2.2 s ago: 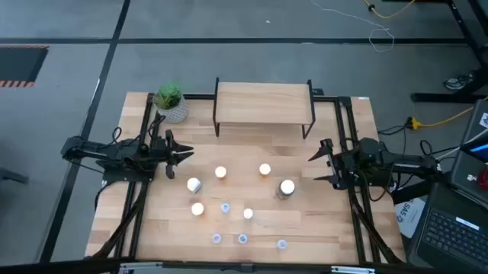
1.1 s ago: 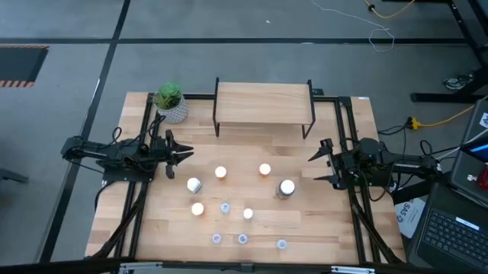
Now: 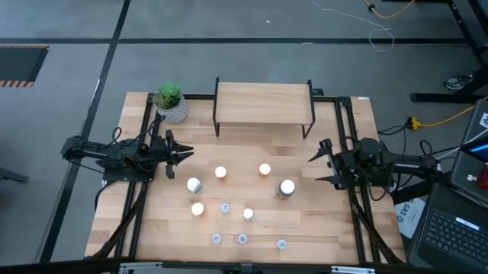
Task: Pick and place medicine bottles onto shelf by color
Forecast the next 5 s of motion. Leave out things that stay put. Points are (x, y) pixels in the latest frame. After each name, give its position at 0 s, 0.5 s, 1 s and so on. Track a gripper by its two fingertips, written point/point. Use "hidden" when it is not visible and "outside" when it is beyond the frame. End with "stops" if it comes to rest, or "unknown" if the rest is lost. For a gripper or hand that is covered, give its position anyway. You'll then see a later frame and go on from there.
robot's right gripper: (315, 180)/(308, 162) (312, 169)/(306, 155) (328, 164)/(318, 147) (310, 209)/(296, 194) (291, 235)/(283, 215) (288, 244)/(280, 226) (289, 257)/(281, 239) (286, 253)/(279, 236) (282, 247)/(279, 237) (280, 239)/(279, 232) (282, 223)/(280, 215)

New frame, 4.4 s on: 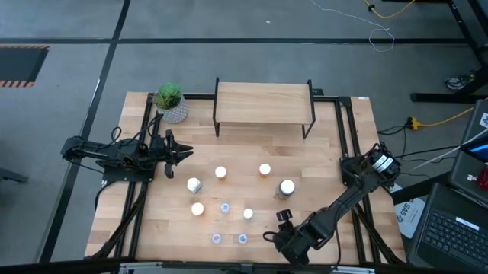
small translucent bottle: hidden hidden (277, 177) hidden hidden hidden hidden hidden hidden hidden (285, 89)
robot's right gripper: (280, 243)/(278, 236) (282, 231)/(280, 222) (273, 167)/(275, 158) (270, 102)/(274, 95) (289, 75)/(293, 70) (288, 92)/(291, 87) (284, 91)/(288, 84) (279, 77)/(284, 70) (268, 124)/(268, 116) (259, 163)/(257, 153) (268, 174)/(268, 165)

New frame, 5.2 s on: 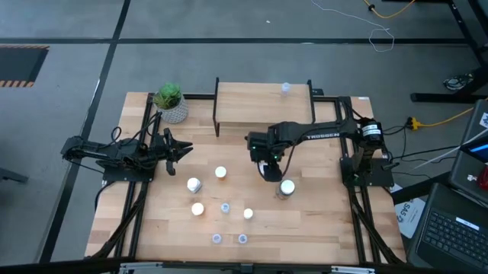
robot's right gripper: (267, 173)/(266, 164) (262, 167)/(262, 156) (269, 170)/(268, 155) (268, 175)/(267, 161) (267, 179)/(265, 164) (264, 175)/(264, 162) (261, 170)/(260, 160) (255, 118)/(254, 107) (288, 68)/(292, 57) (301, 84)/(306, 77) (298, 88)/(303, 80)

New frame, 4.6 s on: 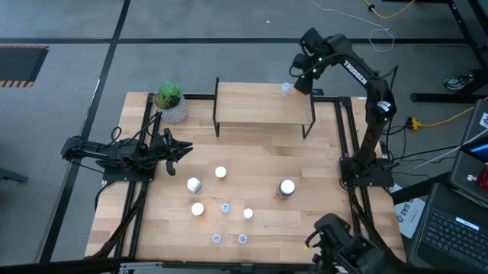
robot's right gripper: (300, 87)/(305, 81) (298, 88)/(303, 79) (298, 84)/(304, 75) (294, 80)/(300, 70) (280, 108)/(281, 99) (275, 139)/(275, 127) (279, 152)/(282, 139) (262, 194)/(259, 181) (253, 218)/(249, 204) (249, 219)/(245, 206) (249, 221)/(245, 208)

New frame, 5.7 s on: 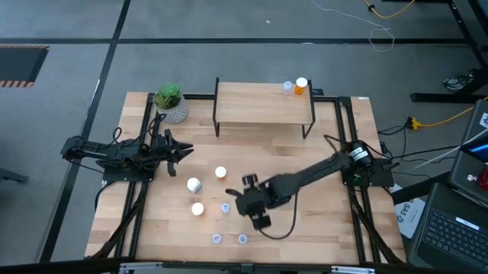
robot's right gripper: (247, 206)/(245, 198) (243, 117)/(245, 109) (269, 81)/(272, 75) (270, 88)/(272, 81) (265, 81)/(271, 69) (268, 126)/(271, 115) (285, 165)/(286, 152) (291, 184)/(295, 172) (281, 188)/(287, 176) (283, 180)/(293, 169) (282, 193)/(290, 180)

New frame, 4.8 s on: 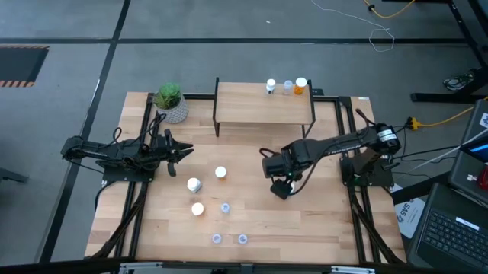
large gray bottle with white cap: (285, 190) (285, 190) (285, 190) (285, 190) (285, 190) (284, 190) (280, 189) (272, 175) (272, 134) (278, 110) (284, 107)
robot's right gripper: (284, 189)/(294, 176) (279, 197)/(287, 183) (281, 192)/(291, 179) (281, 192)/(292, 180) (281, 197)/(292, 186) (280, 196)/(290, 187) (276, 193)/(285, 185) (274, 183)/(282, 175) (276, 135)/(285, 127) (285, 100)/(296, 97) (291, 100)/(302, 98)

